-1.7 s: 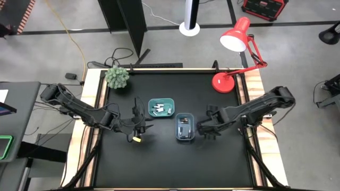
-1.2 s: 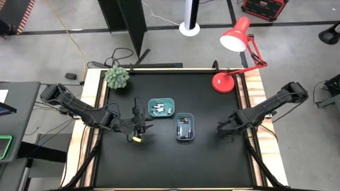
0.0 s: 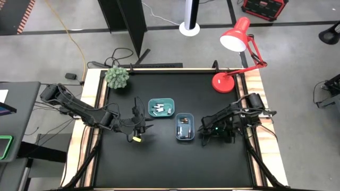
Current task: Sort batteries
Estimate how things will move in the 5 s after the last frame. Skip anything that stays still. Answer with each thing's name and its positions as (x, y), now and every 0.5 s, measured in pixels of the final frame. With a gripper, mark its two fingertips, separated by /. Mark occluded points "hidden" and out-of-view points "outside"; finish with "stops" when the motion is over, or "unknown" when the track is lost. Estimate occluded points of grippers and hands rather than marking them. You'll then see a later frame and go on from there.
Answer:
right gripper: (234, 140)/(232, 132) (232, 141)/(231, 132) (228, 143)/(226, 134) (229, 144)/(227, 135) (229, 144)/(228, 136) (232, 145)/(229, 137) (234, 145)/(232, 136) (236, 144)/(234, 136) (236, 145)/(233, 136) (235, 146)/(233, 137) (227, 144)/(225, 137)

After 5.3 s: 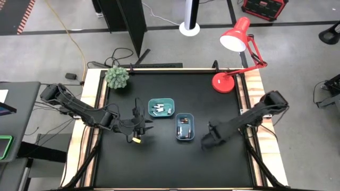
left gripper: (154, 127)/(154, 121) (158, 124)/(157, 121) (160, 123)/(159, 122) (160, 122)/(160, 119) (161, 120)/(160, 112) (162, 117)/(161, 107) (162, 115)/(161, 108) (161, 114)/(161, 109) (160, 115)/(159, 110) stops
right gripper: (216, 142)/(214, 135) (209, 143)/(207, 137) (208, 141)/(205, 136) (205, 136)/(203, 132) (203, 131)/(201, 127) (204, 127)/(203, 123) (220, 133)/(219, 126) (228, 132)/(226, 126) (234, 131)/(232, 125) stops

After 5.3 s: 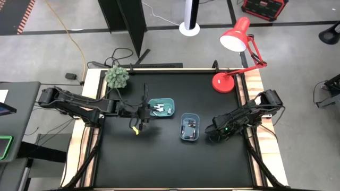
right gripper: (236, 133)/(234, 126) (236, 133)/(234, 127) (235, 135)/(233, 128) (234, 138)/(232, 131) (233, 141)/(231, 133) (233, 143)/(229, 135) (232, 142)/(229, 134) (232, 144)/(229, 136) (233, 146)/(229, 138) (234, 148)/(231, 140) (233, 151)/(229, 143)

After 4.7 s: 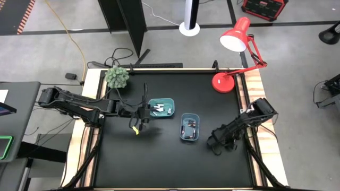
right gripper: (235, 149)/(232, 141) (232, 153)/(228, 145) (227, 151)/(223, 144) (222, 149)/(218, 143) (213, 147)/(210, 143) (215, 145)/(213, 140) (216, 146)/(214, 141) (217, 148)/(214, 142) (218, 149)/(216, 143) (220, 151)/(218, 145) (222, 152)/(219, 147)

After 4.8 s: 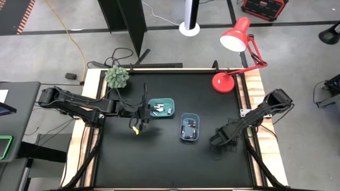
left gripper: (157, 117)/(156, 110) (157, 117)/(156, 110) (157, 117)/(156, 110) (157, 117)/(156, 110) (157, 117)/(156, 110) (157, 117)/(156, 110) (157, 117)/(156, 110) (157, 117)/(156, 110) (156, 116)/(156, 109) (150, 109)/(151, 105) (145, 108)/(148, 105)
right gripper: (222, 152)/(219, 146) (222, 153)/(219, 147) (221, 152)/(219, 146) (225, 149)/(223, 144) (223, 150)/(221, 144) (220, 149)/(218, 144) (212, 144)/(210, 140) (196, 136)/(195, 132) (191, 129)/(190, 126) (188, 128)/(189, 125) (190, 133)/(192, 129)

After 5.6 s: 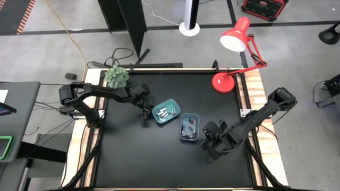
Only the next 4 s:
blue battery tray: (190, 127) (189, 126) (188, 126) (188, 126) (188, 126) (188, 125) (187, 124) (187, 120) (187, 117)
left gripper: (149, 117)/(152, 114) (152, 123)/(156, 119) (155, 127)/(158, 123) (156, 129)/(158, 125) (156, 129)/(158, 125) (157, 129)/(159, 125) stops
right gripper: (200, 145)/(200, 141) (198, 140)/(198, 135) (196, 136)/(196, 132) (195, 135)/(196, 131) (198, 136)/(199, 132) (191, 140)/(193, 136) (186, 141)/(188, 136) (185, 137)/(187, 132) (183, 133)/(185, 128)

